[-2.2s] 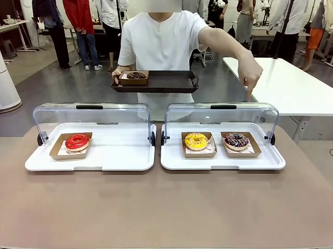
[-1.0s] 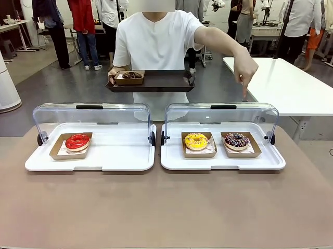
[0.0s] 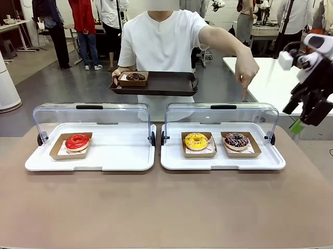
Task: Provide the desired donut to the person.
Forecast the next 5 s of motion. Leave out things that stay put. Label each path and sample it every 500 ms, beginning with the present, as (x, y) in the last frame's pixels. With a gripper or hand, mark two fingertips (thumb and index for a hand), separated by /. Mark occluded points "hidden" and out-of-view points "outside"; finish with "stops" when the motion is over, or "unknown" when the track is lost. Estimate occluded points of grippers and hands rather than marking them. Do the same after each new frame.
robot's right gripper: (289, 112)/(295, 130) (275, 125)/(284, 143) (276, 124)/(284, 142) (276, 124)/(284, 142) (261, 139)/(269, 156) (249, 150)/(257, 166) (250, 149)/(257, 165) (251, 150)/(259, 165) (255, 147)/(262, 163) (255, 146)/(261, 161) (253, 144)/(257, 159)

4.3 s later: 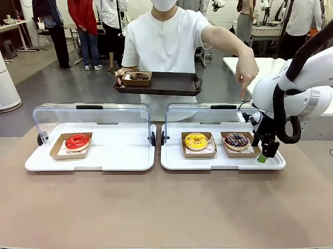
boxed chocolate donut with multicolored sprinkles: (240, 144) (240, 144) (240, 144) (240, 144) (239, 143) (242, 145) (247, 145) (255, 128) (263, 102) (264, 97) (264, 97)
dark serving tray with handles: (158, 84) (158, 84) (159, 84) (158, 85) (159, 84) (158, 85) (158, 85) (157, 85) (158, 85) (157, 87) (156, 92)
boxed chocolate donut with pale yellow sprinkles: (137, 78) (137, 78) (138, 78) (137, 79) (138, 79) (138, 79) (137, 79) (136, 79) (137, 79) (134, 81) (131, 85)
human hand on the left: (120, 84)/(124, 87) (121, 84)/(125, 87) (121, 84)/(125, 87) (121, 84)/(125, 88) (121, 85)/(125, 88) (121, 85)/(125, 88) (120, 85)/(124, 88) (120, 85)/(123, 88) (120, 85)/(123, 88) (115, 87)/(117, 91) (111, 92)/(113, 95)
human hand on the right: (238, 82)/(242, 100) (239, 82)/(242, 100) (240, 82)/(242, 100) (240, 82)/(242, 100) (240, 82)/(242, 101) (238, 82)/(242, 95) (229, 75)/(234, 79) (215, 73)/(219, 77) (200, 76)/(202, 85) (199, 79)/(201, 91) (201, 82)/(204, 96)
robot's right gripper: (255, 147)/(261, 162) (254, 144)/(258, 159) (252, 145)/(257, 160) (252, 153)/(254, 158) (252, 154)/(253, 157) (252, 155)/(252, 156) (262, 154)/(262, 155) (277, 137)/(277, 137) (283, 103)/(283, 104) stops

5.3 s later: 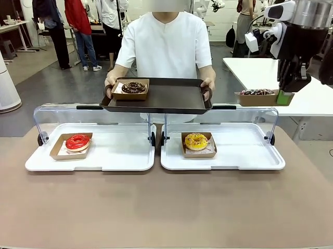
boxed chocolate donut with multicolored sprinkles: (264, 97) (264, 97) (262, 93) (221, 51) (194, 58) (194, 64) (193, 76) (192, 80) (191, 79) (190, 79) (189, 84)
robot's right gripper: (282, 102)/(282, 102) (282, 102)/(282, 102) (280, 97)/(280, 98) (237, 56)/(238, 56) (209, 63)/(209, 63) (211, 68)/(212, 68) (207, 84)/(207, 84) (206, 85)/(206, 85) (204, 84)/(205, 84) (201, 86)/(201, 87) (199, 92)/(199, 92)

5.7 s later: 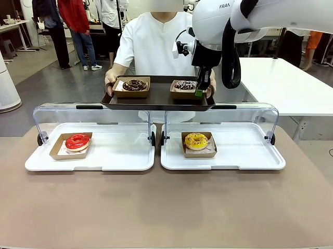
boxed chocolate donut with multicolored sprinkles: (188, 89) (188, 91) (187, 90) (186, 89) (184, 88) (185, 85) (191, 78) (219, 72) (242, 67) (251, 64) (260, 68)
dark serving tray with handles: (158, 93) (157, 93) (157, 93) (156, 93) (154, 92) (156, 89) (166, 82) (201, 78) (233, 74) (252, 72) (268, 76)
boxed chocolate donut with pale yellow sprinkles: (132, 87) (131, 87) (131, 87) (130, 87) (128, 86) (130, 83) (141, 78) (180, 76) (220, 75) (250, 74) (269, 80)
human hand on the left: (111, 95)/(113, 96) (111, 95)/(113, 97) (110, 95)/(112, 97) (110, 95)/(112, 97) (107, 95)/(110, 96) (109, 91)/(112, 93) (123, 84)/(125, 86) (164, 78)/(167, 84) (208, 74)/(211, 82) (247, 77)/(248, 82) (274, 83)/(276, 87)
human hand on the right: (203, 84)/(207, 97) (203, 84)/(207, 98) (203, 84)/(206, 97) (201, 83)/(205, 96) (200, 80)/(203, 94) (199, 78)/(203, 91) (205, 73)/(208, 84) (219, 66)/(223, 73) (231, 60)/(235, 63) (234, 58)/(239, 61) (240, 63)/(245, 66)
robot's right gripper: (199, 84)/(199, 98) (198, 83)/(199, 97) (197, 84)/(198, 98) (202, 84)/(204, 97) (238, 71)/(244, 87) (268, 84)/(276, 101) (273, 85)/(280, 102) (272, 85)/(279, 102) (272, 85)/(279, 102) (272, 85)/(279, 102) (297, 74)/(304, 90)

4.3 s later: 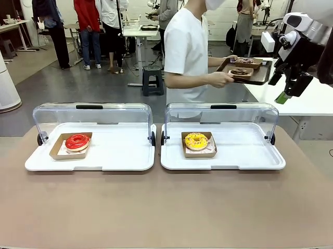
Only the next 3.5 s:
boxed chocolate donut with multicolored sprinkles: (248, 63) (257, 65) (264, 73) (272, 80) stops
dark serving tray with handles: (244, 71) (264, 73) (274, 80) (281, 88) stops
boxed chocolate donut with pale yellow sprinkles: (240, 73) (265, 76) (276, 85) (283, 92) stops
human hand on the left: (233, 75)/(234, 80) (268, 80)/(271, 84) (282, 88)/(284, 92) (290, 98)/(294, 102) stops
human hand on the right: (232, 57)/(237, 59) (237, 60)/(241, 63) (245, 68)/(249, 71) (255, 74)/(259, 76) (255, 75)/(261, 77) stops
robot's right gripper: (272, 85)/(279, 102) (281, 74)/(287, 91) (307, 90)/(318, 105) (308, 103)/(322, 118) (311, 101)/(327, 117) stops

